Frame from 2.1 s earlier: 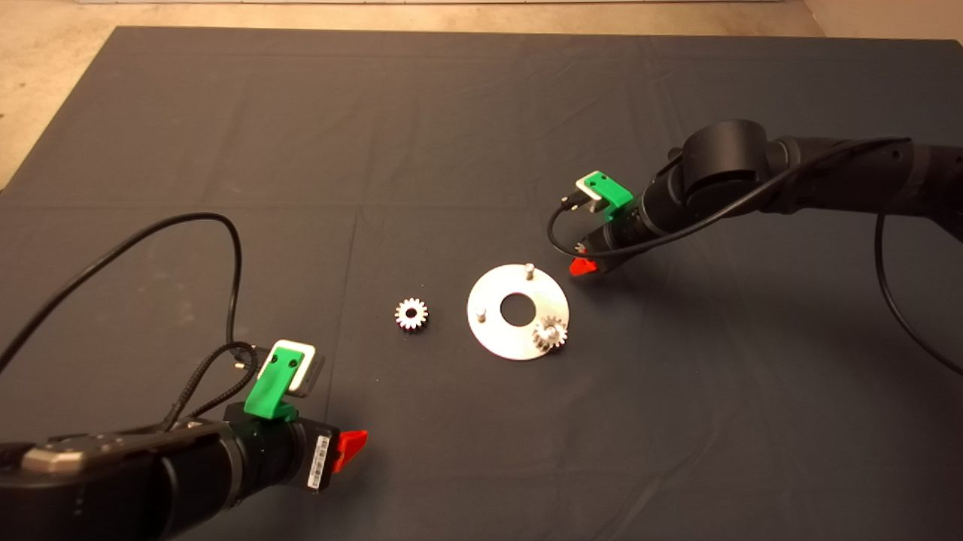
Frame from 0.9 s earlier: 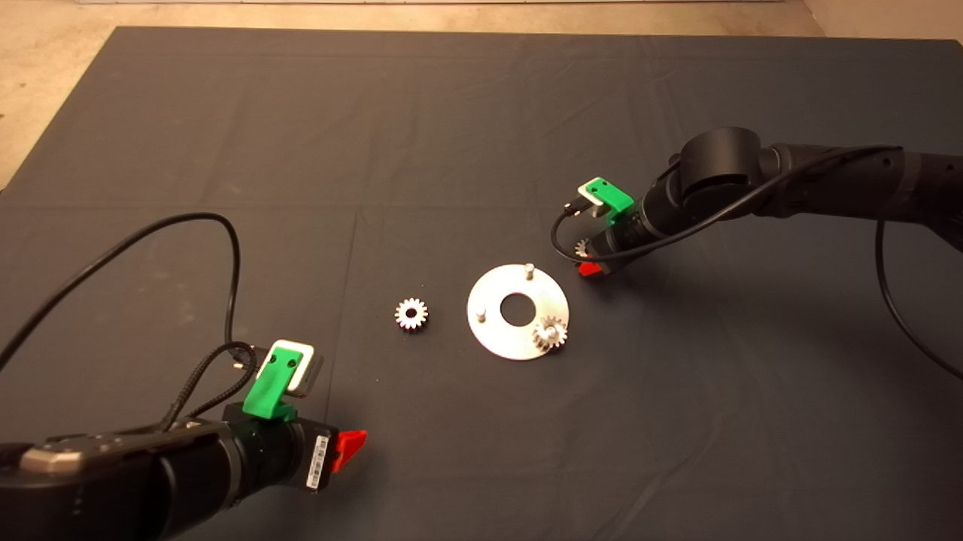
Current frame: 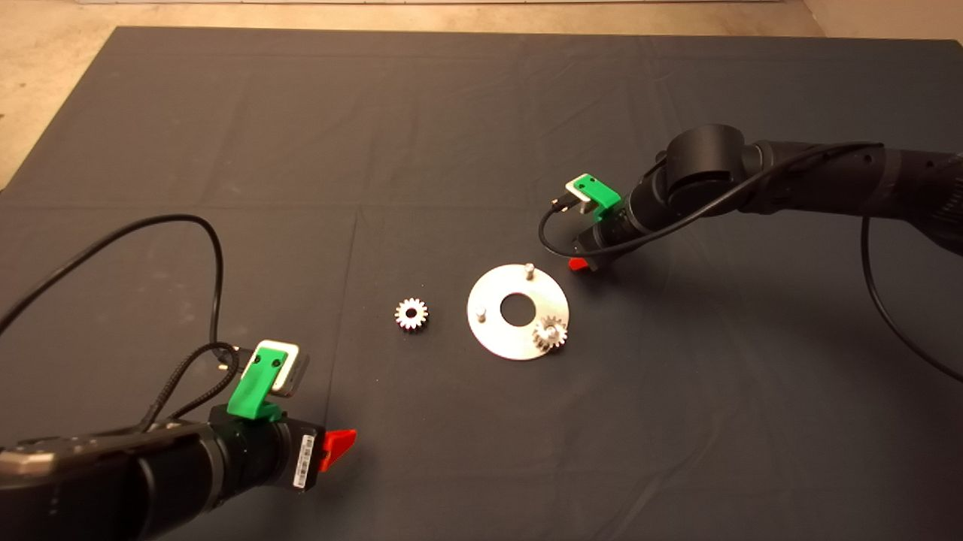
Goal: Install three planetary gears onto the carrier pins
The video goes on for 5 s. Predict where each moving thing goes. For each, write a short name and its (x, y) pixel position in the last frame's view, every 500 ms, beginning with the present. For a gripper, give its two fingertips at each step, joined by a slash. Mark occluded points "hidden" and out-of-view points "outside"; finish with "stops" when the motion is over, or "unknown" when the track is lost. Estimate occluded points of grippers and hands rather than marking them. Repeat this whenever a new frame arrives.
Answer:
small silver gear: (587, 249) (587, 249) (587, 249) (586, 250) (579, 248) (565, 246) (553, 257) (542, 256) (532, 256) stops
robot's left gripper: (287, 423)/(346, 434) (289, 423)/(347, 434) (297, 422)/(356, 435) (303, 422)/(360, 436) (302, 422)/(360, 436) (303, 421)/(361, 434) stops
robot's right gripper: (576, 265)/(597, 251) (578, 262)/(596, 251) (579, 262)/(596, 251) (578, 264)/(593, 254) (571, 261)/(587, 250) (559, 260)/(574, 247) (545, 268)/(560, 254) (539, 264)/(554, 251) (526, 263)/(540, 249) (522, 270)/(535, 255) (533, 271)/(545, 256)

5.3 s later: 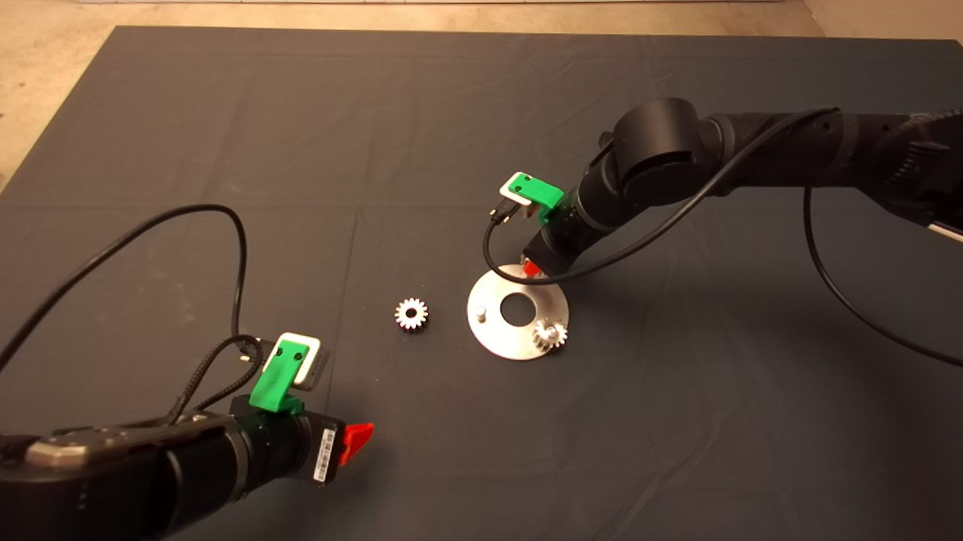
robot's right gripper: (531, 268)/(543, 253) (526, 270)/(539, 255) (525, 276)/(537, 261) (525, 273)/(537, 258) (524, 274)/(535, 259) (521, 281)/(533, 266) (522, 281)/(534, 266) (522, 281)/(534, 266) (521, 282)/(534, 265) (519, 286)/(537, 264) (516, 292)/(539, 262)

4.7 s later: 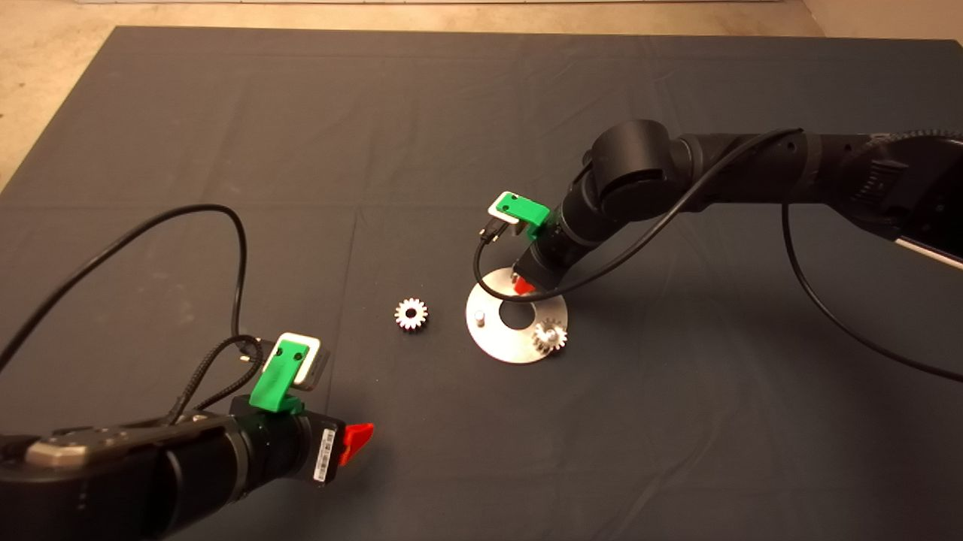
robot's left gripper: (305, 414)/(363, 427) (300, 413)/(359, 427) (299, 413)/(358, 426) (298, 398)/(357, 414) (301, 373)/(355, 406) (301, 355)/(346, 398) (326, 318)/(366, 354) (360, 295)/(400, 332) (374, 293)/(414, 328) (381, 288)/(421, 322) (381, 291)/(421, 324)
robot's right gripper: (518, 289)/(538, 264) (516, 293)/(539, 262) (540, 262)/(567, 230) (658, 291)/(690, 256) (726, 331)/(765, 295) (751, 334)/(794, 302) (753, 335)/(797, 305) (758, 336)/(803, 305) stops

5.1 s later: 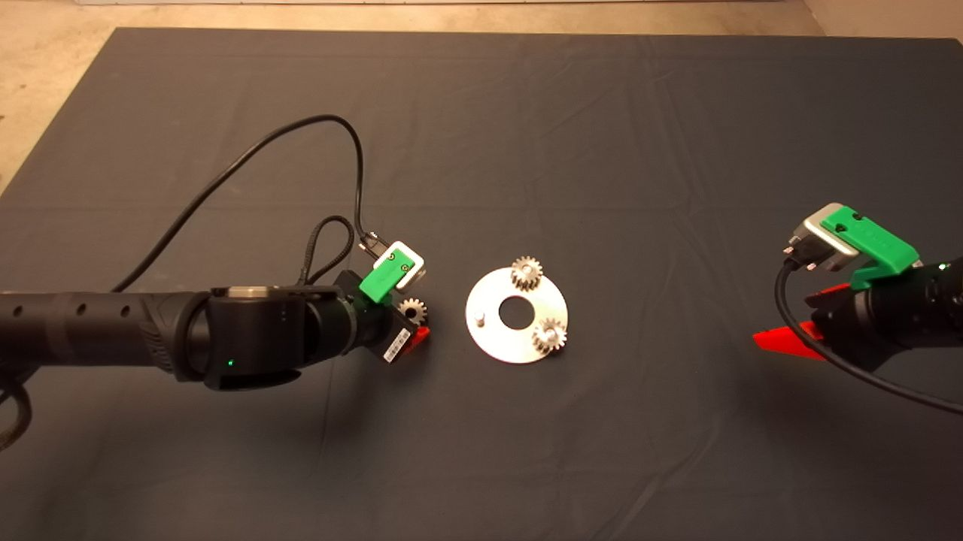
small silver gear: (411, 314) (411, 314) (411, 314) (411, 314) (411, 314) (412, 315) (414, 317) (414, 317) (414, 317) (418, 324) (442, 325)
robot's left gripper: (381, 294)/(421, 326) (383, 296)/(424, 328) (392, 302)/(432, 334) (392, 306)/(430, 335) (399, 307)/(429, 331) (401, 308)/(426, 327) (404, 317)/(423, 332) (404, 317)/(422, 331) (405, 318)/(421, 330) (411, 327)/(424, 337) (427, 324)/(439, 335)

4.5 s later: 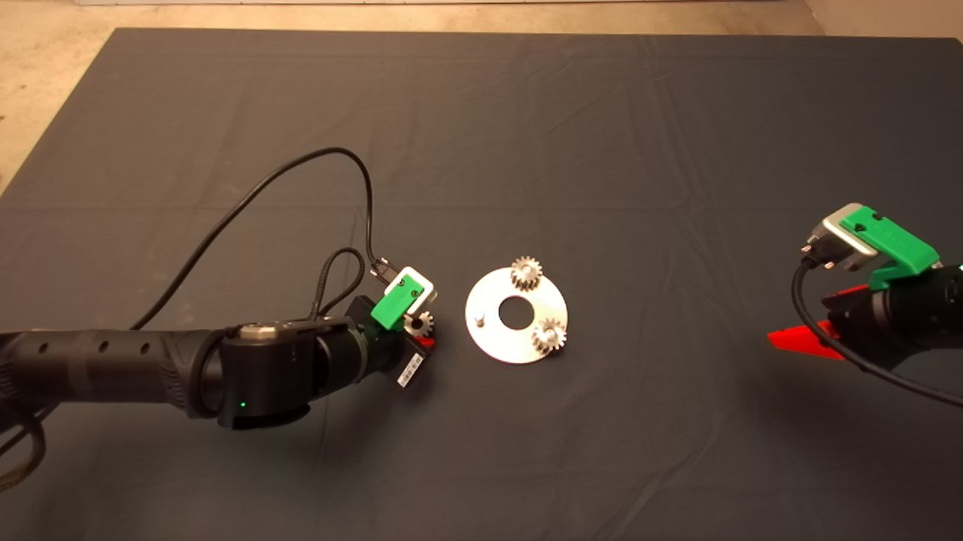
small silver gear: (418, 325) (444, 325) (467, 327) (472, 325) (477, 320) (478, 317) (480, 313) (487, 315) stops
robot's left gripper: (412, 328)/(425, 338) (428, 325)/(440, 336) (460, 329)/(472, 340) (456, 318)/(467, 329) (465, 317)/(475, 327) (469, 316)/(480, 326) (471, 314)/(482, 324) (480, 315)/(491, 325) stops

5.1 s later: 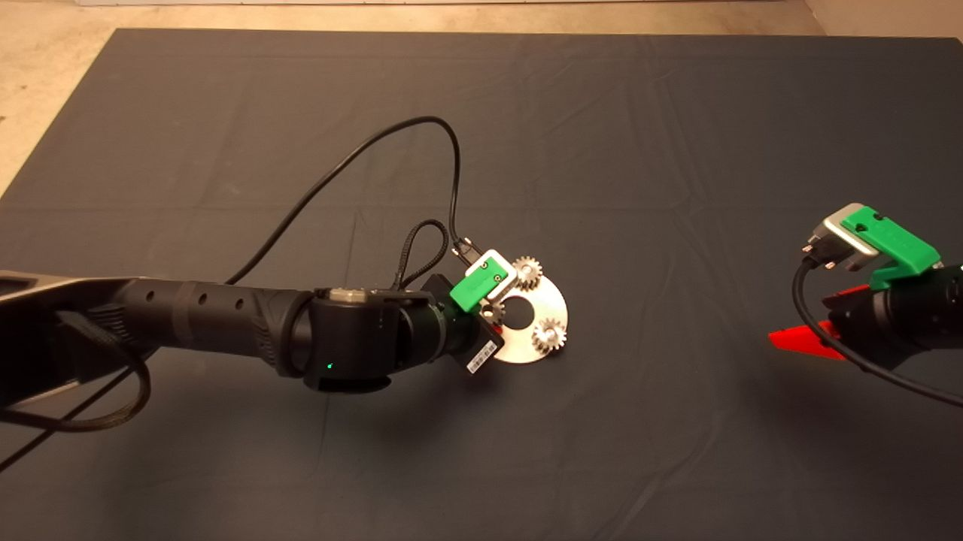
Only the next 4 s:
robot's left gripper: (480, 313)/(490, 324) (479, 313)/(490, 323) (470, 312)/(480, 322) (471, 312)/(481, 322) (471, 314)/(481, 324) (470, 313)/(482, 325) (469, 311)/(484, 327) (466, 309)/(486, 329) (450, 322)/(473, 347)

